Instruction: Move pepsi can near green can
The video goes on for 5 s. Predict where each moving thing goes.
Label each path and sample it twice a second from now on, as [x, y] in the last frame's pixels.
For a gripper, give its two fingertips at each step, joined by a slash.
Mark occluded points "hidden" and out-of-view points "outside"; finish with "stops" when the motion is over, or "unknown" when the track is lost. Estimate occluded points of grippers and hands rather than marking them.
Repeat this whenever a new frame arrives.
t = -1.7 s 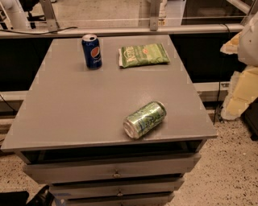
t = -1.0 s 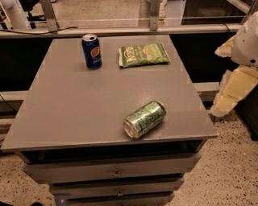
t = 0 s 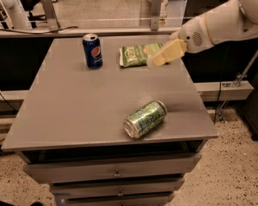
robot gripper: [150, 64]/[171, 37] [148, 62]/[170, 36] [140, 58]/[163, 32] [125, 54]/[148, 27] [107, 54]/[129, 24] [95, 56]/[115, 23] [91, 56]/[110, 24] [88, 56]/[106, 26] [86, 55]/[102, 31] [84, 54]/[97, 35] [86, 54]/[99, 38]

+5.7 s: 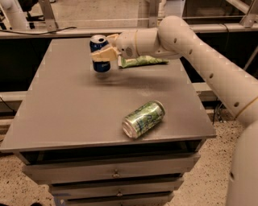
blue pepsi can: [100, 54] [117, 57] [134, 61] [149, 67] [160, 72] [164, 75] [165, 77] stops
robot gripper: [92, 56]/[106, 39] [109, 60]/[123, 42] [125, 63]/[141, 45] [140, 69]/[157, 52] [151, 73]/[168, 57] [155, 76]/[173, 60] [156, 78]/[175, 62] [156, 78]/[175, 63] [156, 78]/[176, 63] [154, 85]/[178, 62] [156, 87]/[182, 61]

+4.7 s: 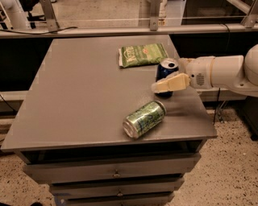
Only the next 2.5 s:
robot gripper: [154, 88]/[179, 62] [158, 87]/[183, 61] [162, 89]/[184, 61] [168, 93]/[183, 62] [182, 97]/[196, 63] [195, 99]/[209, 64]

